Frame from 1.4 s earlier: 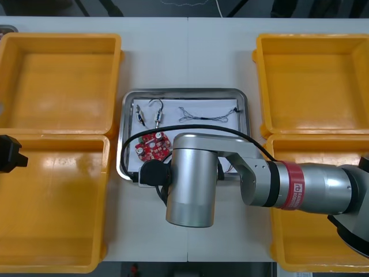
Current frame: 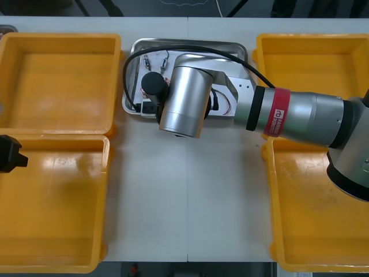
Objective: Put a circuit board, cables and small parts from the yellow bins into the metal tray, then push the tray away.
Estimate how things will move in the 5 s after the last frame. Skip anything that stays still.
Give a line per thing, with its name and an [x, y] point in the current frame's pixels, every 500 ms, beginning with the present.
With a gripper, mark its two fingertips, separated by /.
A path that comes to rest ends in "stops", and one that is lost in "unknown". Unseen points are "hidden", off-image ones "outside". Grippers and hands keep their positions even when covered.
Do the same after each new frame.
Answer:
metal tray: [189, 78] [185, 67] [183, 57] stops
round red circuit board: [157, 90] [155, 80] [154, 71] stops
bundled dark cable: [211, 64] [207, 53] [203, 43] [202, 41] stops
multicolored cable: [202, 97] [200, 85] [198, 74] [198, 71] stops
small metal connector: [147, 63] [145, 53] [142, 46] stops
small metal connector with curved wire: [164, 62] [162, 52] [158, 44] stops
robot's right gripper: [184, 118]/[184, 114] [181, 105]/[181, 101] [180, 94]/[180, 90] [182, 95]/[182, 83] [187, 103]/[188, 86] [200, 109]/[206, 90] [194, 102]/[211, 87] [230, 120]/[250, 115] [289, 129]/[311, 130] [326, 146]/[349, 149] [348, 161]/outside

